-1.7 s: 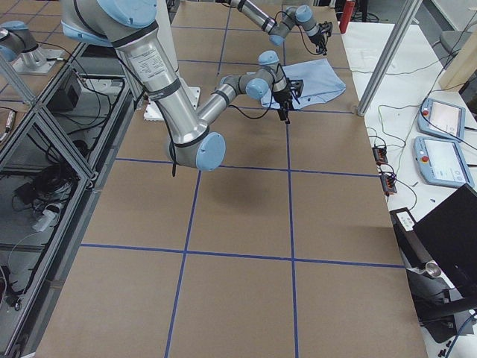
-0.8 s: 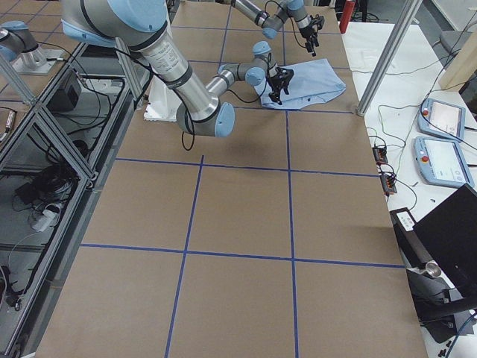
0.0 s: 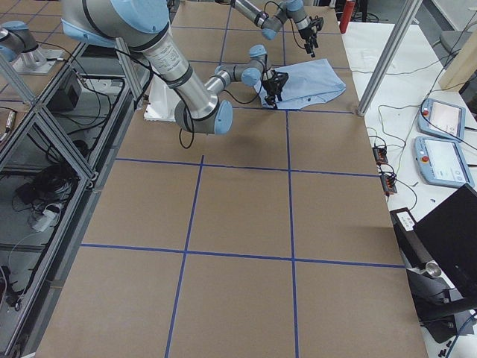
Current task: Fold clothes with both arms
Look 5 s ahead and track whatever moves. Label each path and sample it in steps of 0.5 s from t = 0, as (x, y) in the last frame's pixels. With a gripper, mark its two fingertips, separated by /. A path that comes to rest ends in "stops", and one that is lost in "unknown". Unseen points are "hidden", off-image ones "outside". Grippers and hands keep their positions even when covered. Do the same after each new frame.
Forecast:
light blue shirt: (302, 85) (302, 85) (297, 88) (283, 97) (269, 105) (264, 107) (261, 108) stops
robot's right gripper: (280, 102)/(276, 109) (280, 103)/(276, 109) (278, 106)/(278, 106) (269, 108)/(269, 108) (234, 114)/(234, 114) (224, 118)/(224, 120) (220, 112)/(218, 124) (208, 112)/(210, 122) (212, 113)/(215, 119) stops

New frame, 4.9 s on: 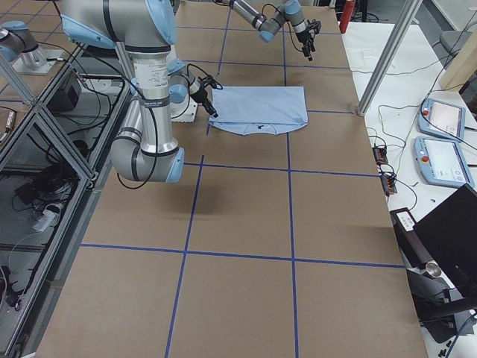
robot's left gripper: (313, 53)/(310, 62) (313, 53)/(310, 62) (313, 53)/(310, 62) (313, 53)/(310, 62) (313, 53)/(310, 61) (313, 53)/(310, 61) (313, 52)/(310, 61) (294, 58)/(292, 63) (248, 68)/(248, 71) (222, 81)/(224, 83) (216, 87)/(219, 89)
robot's right gripper: (215, 113)/(217, 117) (214, 113)/(216, 117) (213, 114)/(215, 117) (214, 115)/(214, 116) (216, 117)/(216, 117) (212, 129)/(211, 129) (212, 125)/(211, 129) (221, 102)/(215, 117) (230, 101)/(222, 117) (233, 103)/(225, 119) (233, 105)/(225, 120)

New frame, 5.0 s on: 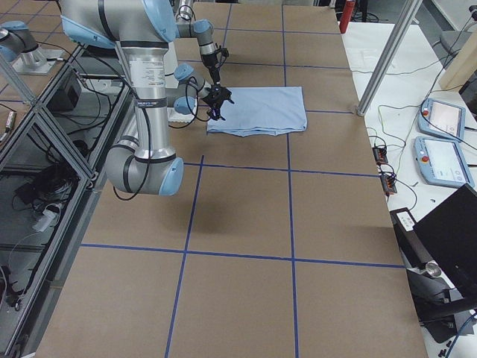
robot's right gripper: (233, 105)/(225, 120) (233, 106)/(224, 121) (233, 106)/(224, 121) (232, 107)/(224, 122) (232, 109)/(223, 123) (225, 113)/(216, 125) (218, 113)/(209, 123) (218, 116)/(208, 126) (218, 118)/(210, 126) (219, 120)/(215, 124) (218, 119)/(217, 119)

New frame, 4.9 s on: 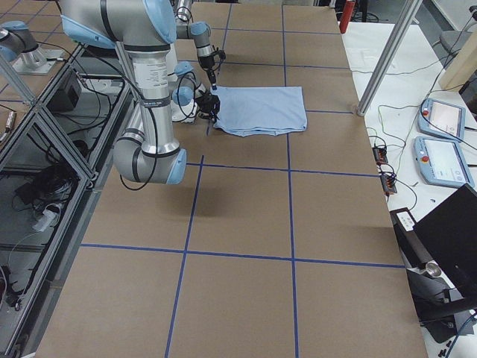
light blue shirt: (259, 110) (254, 107) (249, 104) (249, 104) (253, 106) (258, 108) stops
robot's left gripper: (215, 91)/(215, 91) (212, 76)/(212, 76) (209, 56)/(209, 56) (233, 59)/(233, 59) (259, 74)/(259, 74) (271, 81)/(271, 81) (272, 82)/(272, 82) (273, 76)/(273, 83) stops
robot's right gripper: (218, 121)/(217, 121) (216, 103)/(216, 103) (214, 89)/(213, 90) (233, 93)/(232, 94) (254, 105)/(253, 106) (267, 110)/(266, 110) (270, 113)/(269, 114) (271, 106)/(264, 117) (259, 107)/(257, 119) (266, 113)/(265, 124) (284, 120)/(282, 130)

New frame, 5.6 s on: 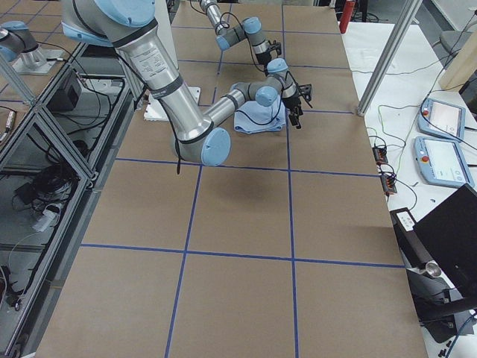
robot's left gripper: (272, 77)/(272, 85) (269, 85)/(268, 93) (273, 86)/(273, 95) (291, 79)/(292, 89) (300, 73)/(300, 82) (300, 73)/(300, 82) (299, 72)/(299, 81) (299, 72)/(298, 80) (298, 70)/(297, 79) (298, 69)/(297, 77) (290, 54)/(288, 62)
robot's right gripper: (301, 116)/(299, 128) (301, 112)/(299, 125) (301, 112)/(299, 125) (299, 111)/(297, 125) (280, 104)/(277, 117) (270, 116)/(268, 124) (273, 119)/(271, 124) (275, 123)/(275, 123) (287, 127)/(287, 127) (304, 122)/(303, 125) (308, 121)/(308, 134)

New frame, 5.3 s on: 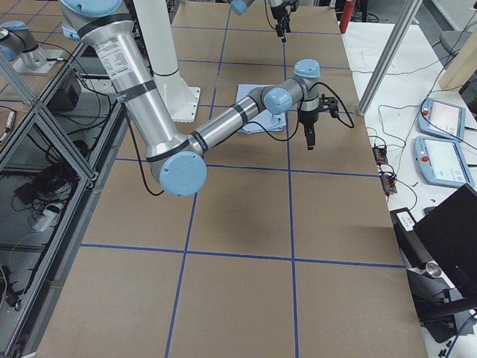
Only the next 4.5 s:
robot's left gripper: (288, 34)/(284, 43) outside/(281, 5) outside outside outside outside stops
robot's right gripper: (307, 134)/(310, 149) (296, 179)/(304, 200) (252, 223)/(255, 249) (238, 232)/(239, 259) (240, 231)/(240, 258) (240, 230)/(242, 256) (243, 225)/(245, 251) stops

